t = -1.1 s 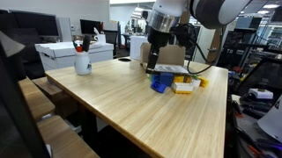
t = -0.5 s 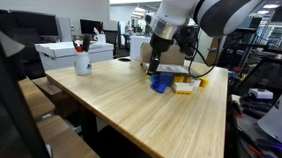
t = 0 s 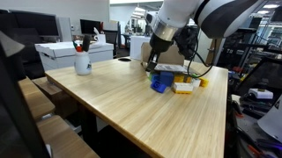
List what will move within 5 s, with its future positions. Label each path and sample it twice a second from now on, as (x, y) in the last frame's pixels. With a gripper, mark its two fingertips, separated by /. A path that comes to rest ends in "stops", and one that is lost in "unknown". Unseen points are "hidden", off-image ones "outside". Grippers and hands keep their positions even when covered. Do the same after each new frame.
brown cardboard box: (164, 60) (163, 59) (163, 59) (163, 61) (163, 61) (163, 61) (163, 61) (163, 60) (163, 60) (164, 59) (163, 51)
gripper: (149, 63)/(147, 71) (147, 66)/(147, 66) (145, 53)/(145, 53) (144, 35)/(143, 36) (156, 58)/(154, 68) (157, 61)/(156, 76) (152, 60)/(150, 75) (150, 59)/(148, 74) (147, 61)/(146, 70) (145, 59)/(144, 60) (143, 31)/(142, 32)

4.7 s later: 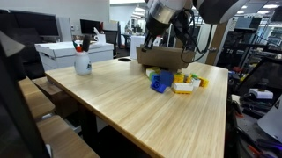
brown cardboard box: (164, 58) (163, 48) (162, 41) (160, 39) (159, 36) (159, 31) (159, 35) (160, 41) (160, 47) (160, 51) (160, 54)
large blue block: (167, 79) (167, 79) (167, 79) (167, 79) (167, 79) (167, 79) (168, 80) (169, 82) (171, 84) stops
white and yellow brick: (183, 88) (183, 88) (183, 88) (183, 88) (183, 88) (183, 88) (185, 89) (187, 91) (189, 92) stops
yellow brick: (203, 82) (203, 82) (203, 82) (203, 82) (203, 82) (203, 82) (205, 83) (208, 84) (212, 85) stops
yellow square block: (178, 79) (178, 79) (178, 79) (178, 79) (179, 80) (180, 80) (186, 82) (194, 86) (202, 89) stops
white and green block: (195, 81) (195, 81) (195, 81) (195, 81) (195, 81) (195, 81) (197, 82) (199, 83) (201, 83) stops
small white block: (150, 73) (150, 73) (149, 73) (146, 74) (146, 75) (145, 75) (144, 76) (143, 76) (142, 77) stops
long yellow brick: (154, 71) (153, 71) (151, 71) (150, 71) (150, 71) (150, 71) (150, 72) (150, 73) stops
green and orange block: hidden (163, 66) (162, 66) (160, 66) (155, 66) (150, 65) (147, 66) (144, 68) (141, 69) stops
gripper: (143, 50)/(143, 51) (143, 26)/(142, 27) (143, 18)/(142, 19) (142, 14)/(142, 15) (143, 14)/(142, 15) outside outside (152, 4)/(152, 5) (150, 15)/(150, 15) (150, 24)/(148, 26) (147, 31)/(143, 33)

